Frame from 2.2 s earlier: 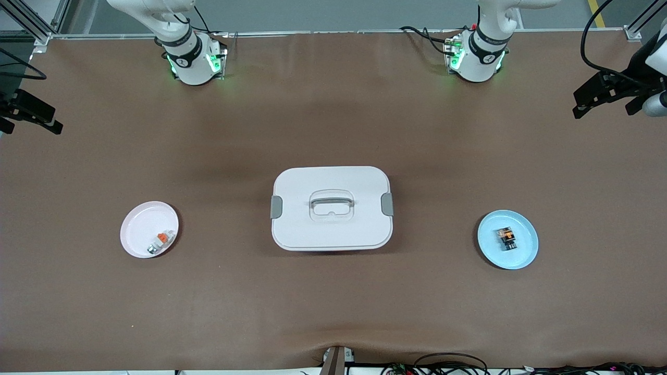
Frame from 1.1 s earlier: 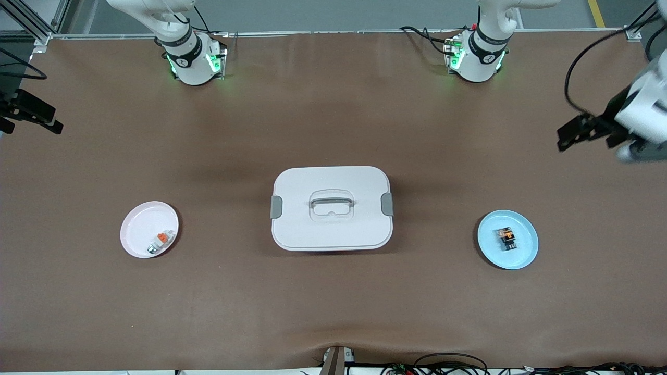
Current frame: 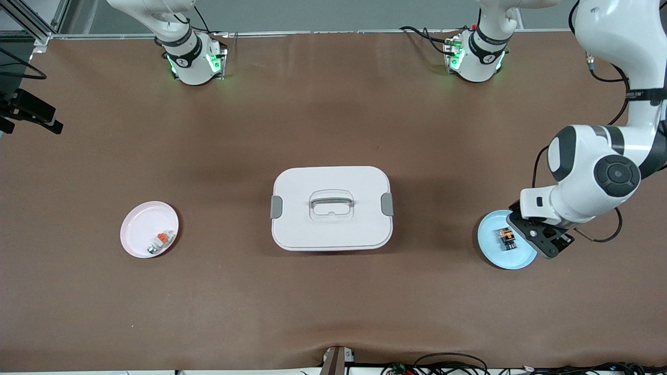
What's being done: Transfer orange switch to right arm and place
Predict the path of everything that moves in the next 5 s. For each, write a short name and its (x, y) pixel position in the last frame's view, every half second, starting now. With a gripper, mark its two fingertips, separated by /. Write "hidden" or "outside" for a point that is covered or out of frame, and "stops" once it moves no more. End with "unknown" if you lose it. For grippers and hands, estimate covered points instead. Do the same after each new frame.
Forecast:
black and orange switch: (508, 239) (508, 239) (508, 239) (508, 239) (508, 239) (508, 239) (506, 240) (494, 245) (461, 227) (415, 196) (368, 162)
robot's left gripper: (515, 220)/(542, 244) (510, 229)/(527, 256) (510, 228)/(524, 255) (508, 224)/(520, 251) (505, 223)/(517, 250) (503, 225)/(514, 251) (504, 233)/(512, 254) (489, 239)/(499, 261) (462, 214)/(473, 239) (398, 183)/(411, 210) (367, 155)/(378, 184)

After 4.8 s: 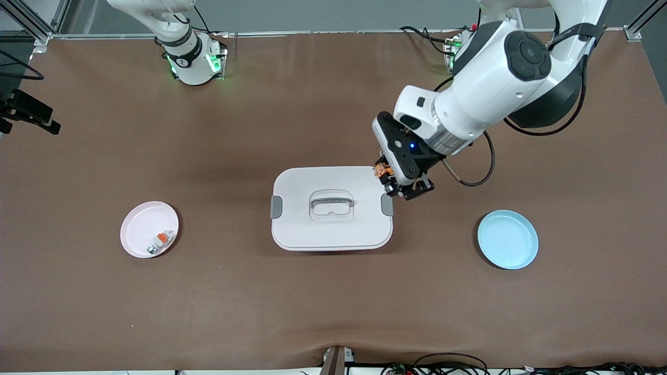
black and orange switch: (386, 176) (344, 145) (334, 135) stops
robot's left gripper: (379, 166)/(391, 193) (342, 135)/(349, 164) (333, 123)/(334, 151) stops
robot's right gripper: (12, 129)/(57, 130) (18, 135)/(64, 125) (89, 129)/(120, 116) (164, 144)/(186, 132) (214, 152)/(232, 145) (265, 146)/(284, 139) (287, 143)/(306, 135) (312, 139)/(332, 130) (320, 142)/(341, 134) (326, 141)/(346, 133) (336, 138)/(351, 132)

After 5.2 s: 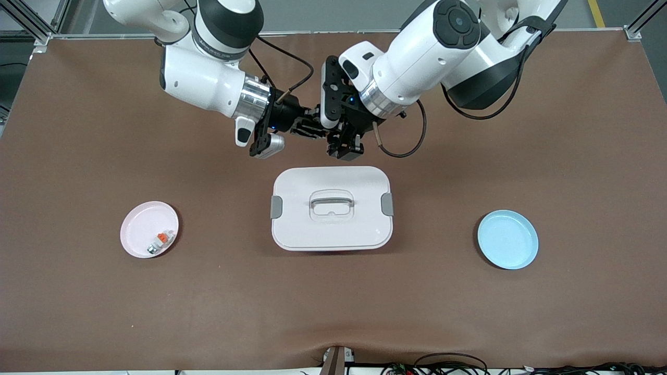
black and orange switch: (336, 138) (336, 138) (337, 138) (333, 147) (324, 164) (270, 181) (206, 196) (161, 208) (142, 221) stops
robot's left gripper: (332, 126)/(332, 154) (333, 126)/(333, 154) (332, 117)/(333, 154) (346, 118)/(348, 156) (353, 119)/(367, 156) (381, 155)/(413, 178) (453, 203)/(492, 212) (533, 223)/(579, 225) (581, 216)/(628, 211) (590, 192)/(637, 183) (591, 162)/(639, 154)
robot's right gripper: (341, 137)/(351, 133) (341, 137)/(351, 133) (342, 138)/(352, 134) (344, 140)/(353, 136) (330, 161)/(340, 155) (272, 179)/(283, 170) (201, 199)/(210, 187) (155, 214)/(162, 201) (133, 231)/(139, 218) stops

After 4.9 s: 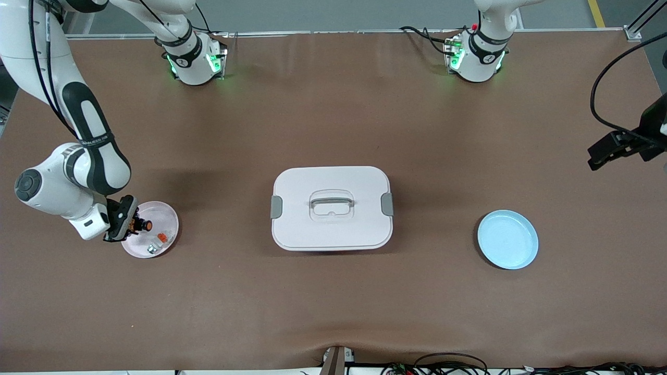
robot's left gripper: (592, 166)/(640, 157) (570, 145)/(615, 138) (567, 124)/(611, 118) (568, 115)/(611, 109) (569, 112)/(612, 106) (566, 115)/(609, 109) (564, 126)/(607, 121) stops
robot's right gripper: (134, 233)/(139, 221) (135, 232)/(139, 221) (136, 231)/(141, 219) (137, 231)/(141, 220) (131, 237)/(143, 212) (128, 229)/(143, 204) (96, 210)/(122, 193) (79, 197)/(112, 192) (61, 190)/(95, 196) (43, 183)/(80, 187) (1, 159)/(45, 161)

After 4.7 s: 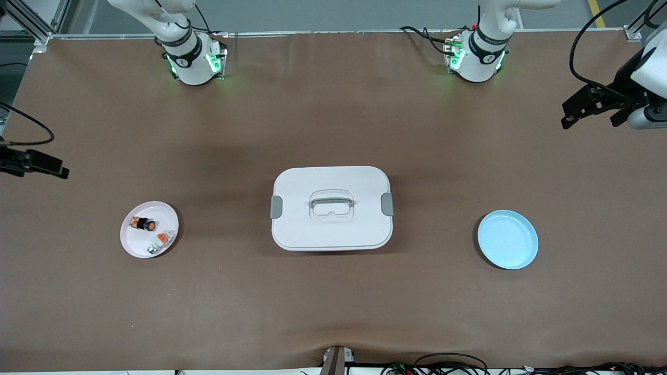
robot's left gripper: (565, 126)/(610, 123) (565, 126)/(610, 123) (563, 126)/(608, 123) (560, 125)/(605, 123) (561, 126)/(606, 124) (563, 128)/(608, 126) (559, 132)/(604, 130) stops
robot's right gripper: (26, 173)/(66, 175) outside/(38, 148) outside/(35, 138) (5, 131)/(51, 128) (9, 132)/(55, 128) (12, 131)/(57, 130) stops

